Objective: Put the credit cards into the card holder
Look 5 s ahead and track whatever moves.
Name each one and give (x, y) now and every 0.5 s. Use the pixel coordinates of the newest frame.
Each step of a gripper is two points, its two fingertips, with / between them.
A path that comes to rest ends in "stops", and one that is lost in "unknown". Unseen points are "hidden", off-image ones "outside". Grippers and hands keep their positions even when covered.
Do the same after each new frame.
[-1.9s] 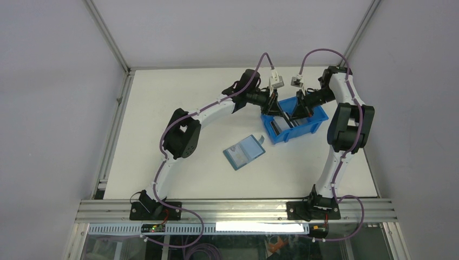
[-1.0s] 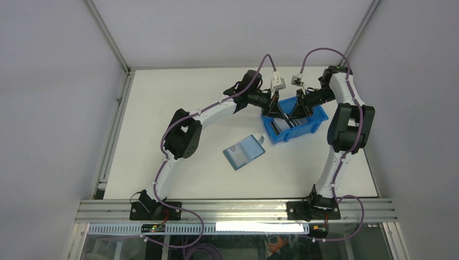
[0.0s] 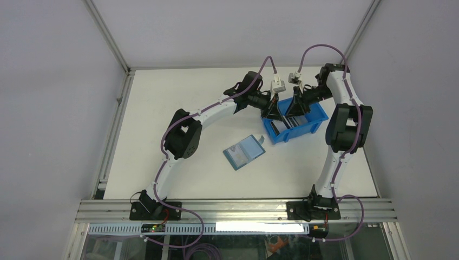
black credit card: (285, 121) (286, 122) (286, 121) (288, 117) (285, 109) (271, 111) (256, 126) (249, 128) (247, 122) (245, 120) (243, 123)
robot's left gripper: (284, 120)/(284, 120) (283, 119)/(283, 120) (282, 118)/(283, 121) (273, 101)/(279, 107) (247, 102)/(256, 104) (238, 124)/(245, 121) (249, 130)/(252, 129) (248, 127)/(248, 127) (249, 120)/(249, 120) (244, 119)/(245, 119) (237, 123)/(238, 124)
robot's right gripper: (286, 116)/(286, 114) (285, 116)/(285, 116) (286, 117)/(286, 117) (291, 106)/(291, 106) (292, 96)/(292, 96) (272, 104)/(272, 104) (253, 117)/(253, 117) (252, 124)/(255, 122) (250, 132)/(251, 130) (249, 132)/(249, 132) (248, 136)/(248, 136)

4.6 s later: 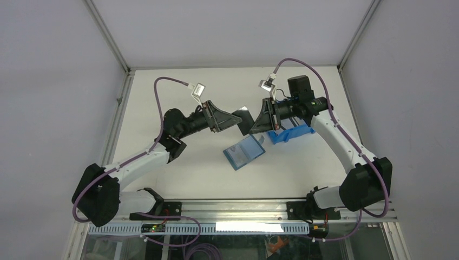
black credit card: (245, 121) (242, 123) (243, 126) (235, 137) (227, 149) (231, 154) (238, 154) (241, 154) stops
robot's left gripper: (240, 117)/(242, 118) (237, 124)/(239, 124) (237, 122)/(238, 122) (234, 126)/(234, 126) (218, 148)/(218, 148) (224, 153)/(224, 153) (233, 151)/(233, 151) (235, 150)/(235, 150) stops
robot's right gripper: (249, 132)/(249, 132) (248, 136)/(248, 136) (248, 138)/(248, 138) (249, 142)/(249, 137) (259, 138)/(263, 133) (257, 148)/(264, 141) (258, 149)/(264, 144) (258, 149)/(264, 145) stops

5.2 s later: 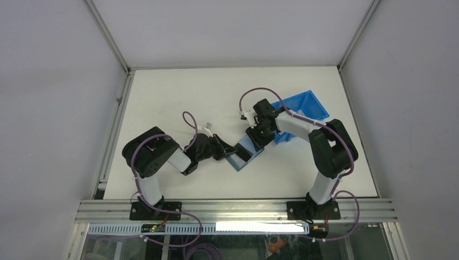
black credit card: (243, 152) (243, 153) (243, 153) (242, 153) (244, 150) (245, 150) (245, 150) (245, 149) (245, 148) (247, 145) (247, 144)
robot's left gripper: (237, 149)/(237, 149) (237, 150)/(237, 150) (236, 151)/(236, 151) (236, 150)/(236, 150) (239, 147)/(239, 146) (239, 147)/(239, 147) (239, 147)/(240, 147) (240, 147)/(241, 147) (240, 147)/(241, 146) (240, 147)/(241, 144) (226, 140)/(230, 137)
robot's right gripper: (256, 150)/(261, 146) (256, 150)/(261, 146) (256, 150)/(261, 146) (256, 151)/(260, 147) (255, 151)/(260, 147) (255, 148)/(261, 142) (240, 155)/(240, 155) (239, 154)/(239, 154) (241, 149)/(242, 149) (242, 149)/(244, 148) (248, 147)/(256, 138)

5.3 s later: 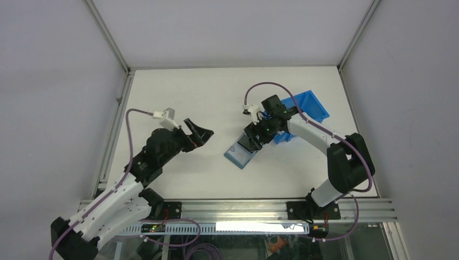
black credit card: (247, 144) (248, 144) (247, 144) (244, 145) (241, 147) (239, 147) (239, 147) (239, 147) (237, 148) (236, 148) hidden
teal folding card holder: (243, 150) (244, 150) (243, 150) (239, 151) (236, 152) (234, 152) (234, 152) (234, 152) (233, 153) (234, 149) (237, 145)
robot's left gripper: (199, 138)/(212, 132) (196, 163)/(205, 152) (209, 162)/(217, 152) (215, 164)/(222, 155) (218, 161)/(223, 155) (213, 161)/(219, 157) (208, 162)/(215, 155) (214, 163)/(219, 157) (215, 160)/(219, 155) (221, 151)/(225, 147) (231, 141)/(234, 137)
robot's right gripper: (250, 149)/(259, 141) (252, 146)/(262, 139) (252, 147)/(261, 141) (250, 149)/(259, 143) (247, 151)/(252, 148) (246, 151)/(251, 147) (248, 147)/(256, 143) (248, 150)/(256, 147) (246, 153)/(251, 150) stops

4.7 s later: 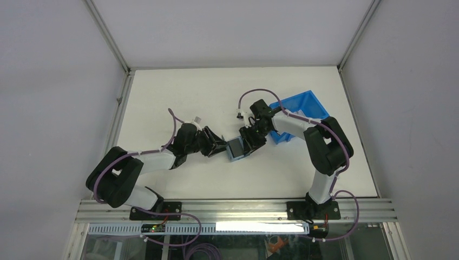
teal folding card holder: (235, 148) (239, 144) (240, 145) (242, 146) (242, 145) (242, 145) (244, 144) stops
robot's left gripper: (225, 148)/(228, 144) (232, 141)/(235, 138) (240, 143)/(241, 143) (240, 148)/(241, 148) (233, 143)/(239, 140) (231, 151)/(238, 146) (237, 150)/(242, 146) (238, 150)/(240, 149) stops
robot's right gripper: (244, 154)/(249, 152) (247, 149)/(255, 145) (249, 140)/(254, 139) (245, 148)/(246, 148) (246, 148)/(248, 147) (249, 146)/(251, 145) (249, 147)/(252, 146) (250, 141)/(254, 138) (256, 138)/(261, 135) (257, 135)/(258, 135) (254, 137)/(254, 137)

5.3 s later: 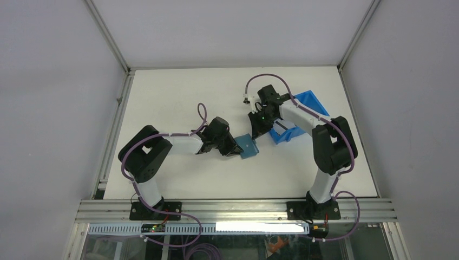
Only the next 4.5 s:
robot's right gripper: (253, 138)/(253, 138) (249, 145)/(249, 145) (248, 147)/(248, 147) (249, 146)/(249, 146) (250, 144)/(250, 144) (249, 146)/(249, 146) (249, 147)/(249, 147) (252, 144)/(252, 144) (258, 144)/(259, 144) (261, 141)/(263, 139)

